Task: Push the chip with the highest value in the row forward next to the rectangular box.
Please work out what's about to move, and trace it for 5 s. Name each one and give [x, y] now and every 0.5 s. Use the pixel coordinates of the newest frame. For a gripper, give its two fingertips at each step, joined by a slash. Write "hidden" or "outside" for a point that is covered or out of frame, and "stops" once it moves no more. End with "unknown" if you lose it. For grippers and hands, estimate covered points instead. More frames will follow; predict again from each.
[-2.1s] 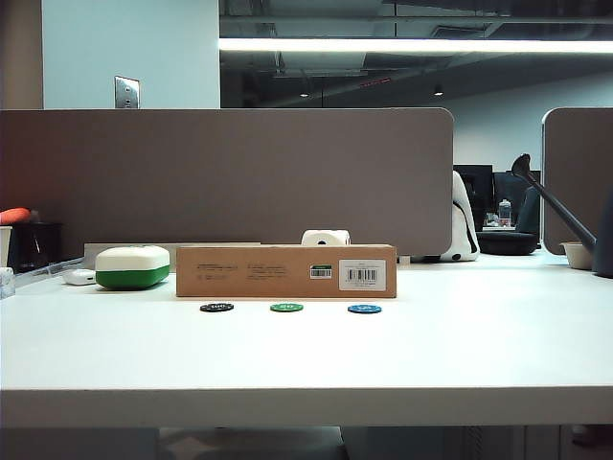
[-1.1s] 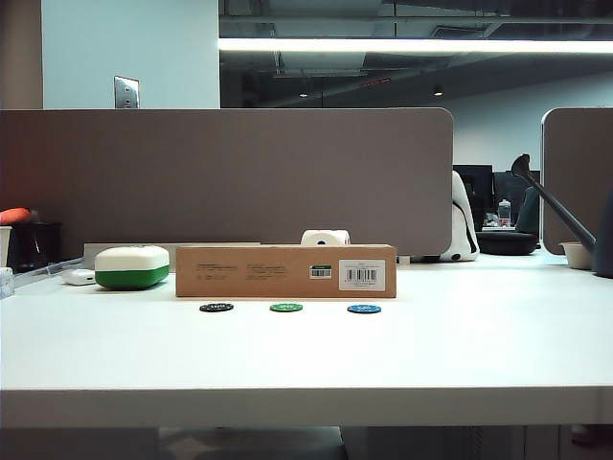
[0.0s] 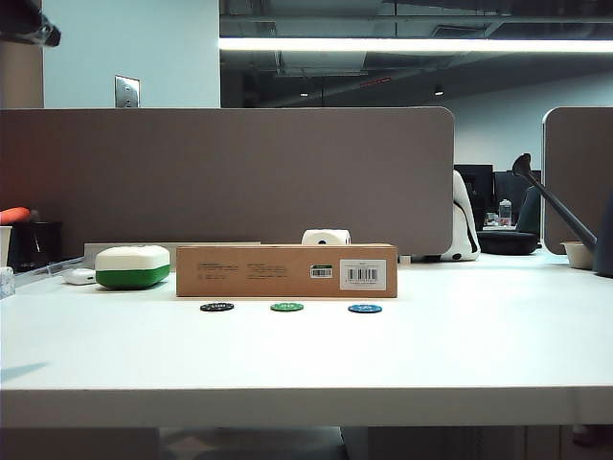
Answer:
black poker chip: [216, 308] [216, 308] [216, 308] [216, 308] [216, 308] [216, 308] [216, 308] [218, 307] [222, 306] [227, 305] [231, 303]
robot's left gripper: [54, 40]/[54, 40] [74, 123]/[74, 123] [75, 128]/[75, 128] stops
robot's right gripper: outside [563, 22]/[563, 22] [312, 192]/[312, 192] [201, 277]/[201, 277] [197, 285]/[197, 285] [199, 299]/[199, 299] [198, 309]/[198, 309] [205, 308]/[205, 308] [207, 308]/[207, 308] [220, 310]/[220, 310] [224, 306]/[224, 306]

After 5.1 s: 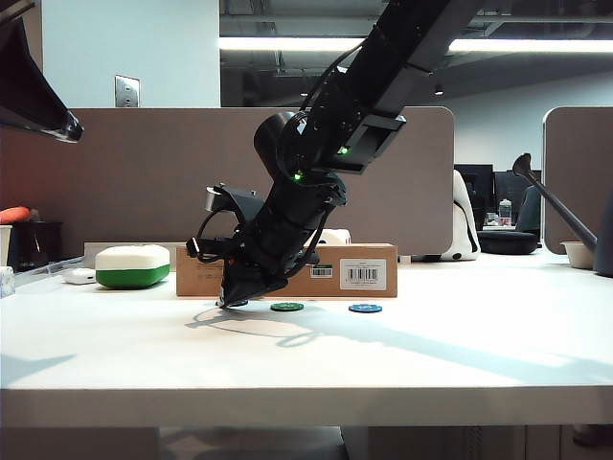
robot's left gripper: [76, 129]/[76, 129] [75, 129]/[75, 129] [75, 129]/[75, 129] [76, 129]/[76, 129] [75, 129]/[75, 129] [75, 127]/[75, 127] [70, 107]/[70, 107] [25, 40]/[25, 40] outside outside outside
robot's right gripper: [225, 306]/[225, 306] [242, 303]/[242, 303] [240, 303]/[240, 303] [243, 301]/[243, 301] [237, 279]/[237, 279] [309, 127]/[309, 127] outside outside outside outside outside

